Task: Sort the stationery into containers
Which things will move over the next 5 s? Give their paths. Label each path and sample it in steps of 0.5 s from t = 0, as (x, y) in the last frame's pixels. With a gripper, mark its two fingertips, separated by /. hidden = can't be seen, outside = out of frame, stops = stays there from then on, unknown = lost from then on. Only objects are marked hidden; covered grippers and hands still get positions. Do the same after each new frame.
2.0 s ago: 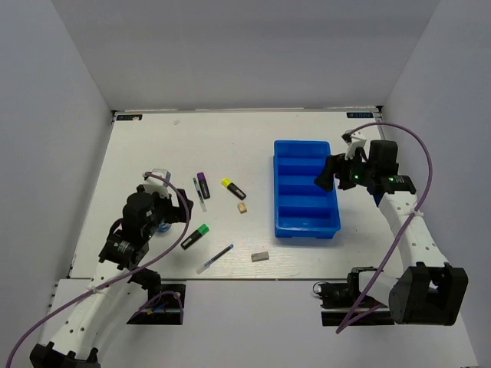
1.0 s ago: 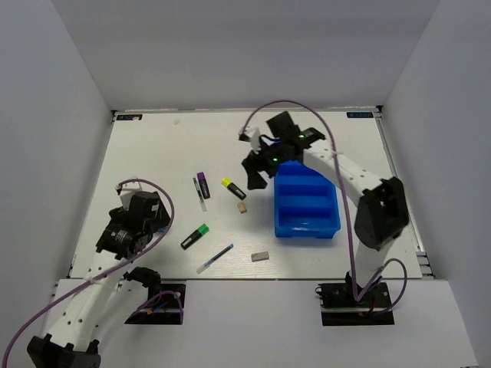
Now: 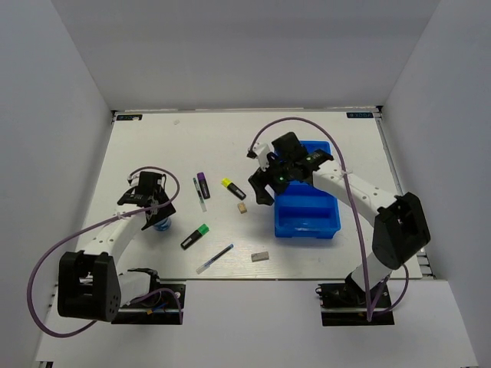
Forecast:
small round blue jar: (162, 224) (223, 171) (287, 162) (297, 154) (296, 155) (293, 154) stops
robot's left gripper: (152, 223)/(168, 214) (192, 178)/(211, 176) (279, 154)/(294, 157) (288, 149)/(303, 152) (286, 151)/(301, 154) (293, 144)/(308, 147) (229, 153)/(241, 153) (197, 177)/(203, 176) (196, 178)/(205, 177) (198, 184)/(206, 182) (200, 183)/(206, 181)
robot's right gripper: (258, 201)/(270, 184) (307, 186)/(309, 185) (347, 180)/(347, 180) (350, 179)/(350, 179) (349, 179)/(349, 179) (349, 180)/(349, 180) (334, 186)/(335, 186) (331, 191)/(332, 191) (333, 192)/(335, 191) stops

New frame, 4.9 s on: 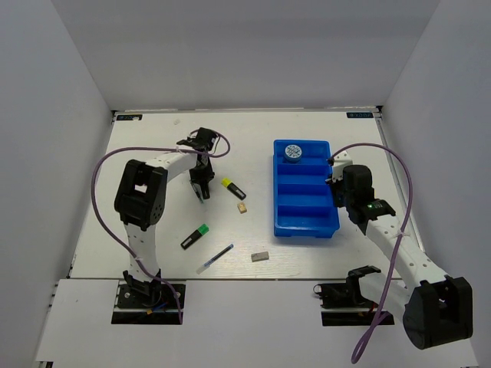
purple-capped highlighter: (205, 186) (226, 176) (291, 163) (300, 164) (299, 167) (295, 177) stops
robot's left gripper: (200, 183)/(206, 181) (224, 171)/(231, 170) (302, 152)/(307, 156) (304, 159)/(309, 163) (303, 162)/(307, 167) (297, 166)/(304, 175) (244, 151)/(255, 149) (223, 183)/(232, 177) (227, 190)/(235, 184) stops
robot's right gripper: (335, 191)/(337, 191) (329, 193)/(342, 189) (330, 193)/(344, 189) (333, 192)/(347, 188) (333, 192)/(348, 187) (333, 192)/(349, 188) stops

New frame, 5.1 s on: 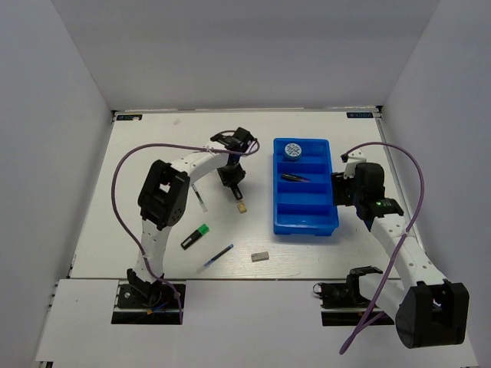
yellow-capped highlighter: (235, 188) (276, 163) (296, 156) (301, 162) (298, 175) (296, 179) hidden (296, 179) hidden hidden (296, 179)
green-capped highlighter: (195, 237) (195, 237) (195, 237) (195, 237) (195, 237) (195, 237) (195, 237) (195, 237) (195, 237) (194, 232) (253, 178)
robot's left gripper: (230, 185)/(236, 183) (277, 153)/(283, 157) (303, 150)/(308, 154) (301, 153)/(306, 158) (300, 159)/(300, 159) (187, 182)/(202, 180) (174, 230)/(190, 231) (197, 232)/(204, 236) (196, 229)/(203, 235) (200, 223)/(204, 226) (259, 167)/(263, 170)
robot's right gripper: (335, 193)/(352, 190) (334, 193)/(352, 190) (339, 187)/(357, 184) (339, 187)/(358, 184) (346, 186)/(349, 185) (290, 188)/(297, 183) (229, 204)/(239, 194) (256, 179)/(256, 179) (274, 183)/(274, 183) (280, 188)/(298, 175) (328, 183)/(328, 183)

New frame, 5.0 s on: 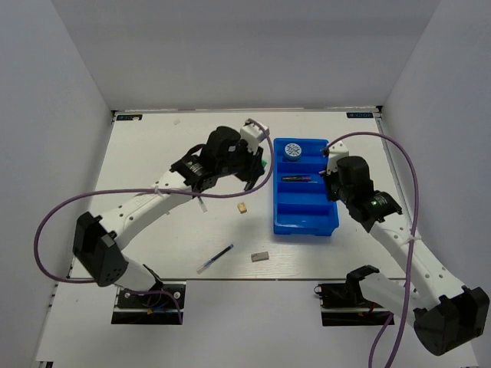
green-capped highlighter: (255, 176) (304, 163) (304, 166) (305, 177) (308, 179) (308, 179) hidden hidden hidden (308, 179) (308, 179)
small tan eraser: (242, 208) (242, 208) (242, 208) (242, 208) (242, 208) (242, 208) (242, 208) (243, 208) (245, 204) hidden (308, 188)
robot's left gripper: (259, 167)/(263, 170) (307, 158)/(310, 161) (308, 158)/(312, 161) (299, 158)/(310, 169) (297, 159)/(297, 159) (185, 211)/(188, 212) (166, 226)/(186, 228) (168, 225)/(188, 228) (189, 228)/(203, 234) (231, 247)/(239, 260) (245, 241)/(252, 257)
robot's right gripper: (328, 183)/(328, 183) (347, 183)/(347, 183) (347, 184)/(347, 184) (348, 184)/(348, 184) (331, 190)/(332, 190) (257, 181)/(263, 174) (236, 216)/(246, 208) (239, 212)/(246, 206) (243, 208)/(245, 205) (287, 166)/(290, 164) (306, 183)/(309, 182)

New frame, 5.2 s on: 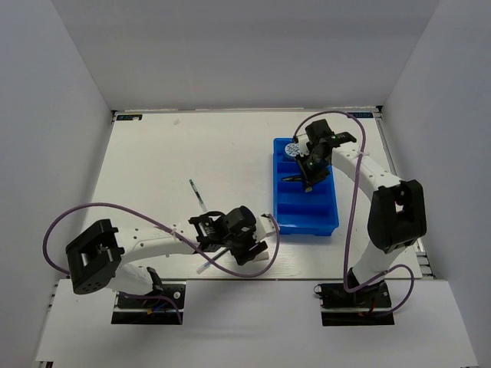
small tan eraser: (308, 188) (303, 196) stops
grey rectangular eraser: (260, 256) (260, 256) (260, 256) hidden hidden hidden hidden (288, 199) stops
robot's left gripper: (247, 241)/(254, 257) (253, 241)/(260, 257) (259, 244)/(264, 258) (262, 253)/(264, 257) (277, 232)/(279, 236) (303, 184)/(305, 188) (298, 182)/(307, 193) (270, 175)/(270, 175) (193, 180)/(199, 177) (192, 191)/(198, 188) (196, 191)/(197, 191)
robot's right gripper: (304, 187)/(308, 186) (300, 190)/(312, 186) (309, 186)/(321, 183) (313, 188)/(325, 187) (323, 194)/(323, 194) (334, 190)/(337, 189) (340, 189)/(344, 189) (337, 189)/(337, 189) (330, 192)/(330, 192) stops

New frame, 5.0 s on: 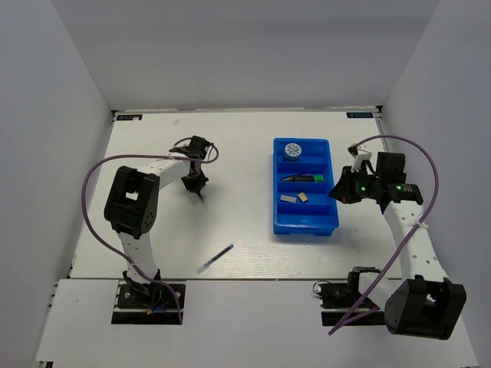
green pen with clear cap: (199, 195) (230, 190) (272, 190) (296, 202) (299, 212) (296, 220) (296, 220) hidden hidden hidden hidden
robot's left gripper: (196, 191)/(197, 191) (218, 190)/(219, 190) (280, 182)/(281, 183) (303, 195)/(304, 195) (302, 198)/(309, 205) (285, 184)/(285, 184) (170, 221)/(174, 219) (163, 218)/(166, 216) (160, 218)/(164, 215) (154, 221)/(165, 214) (154, 220)/(164, 214)
robot's right gripper: (329, 193)/(329, 193) (327, 194)/(332, 193) (330, 192)/(337, 191) (340, 189)/(340, 189) (335, 189)/(341, 188) (310, 200)/(310, 200) (250, 241)/(249, 228) (232, 246)/(228, 239) (227, 252)/(222, 245) (225, 249)/(225, 249) (232, 246)/(232, 246)

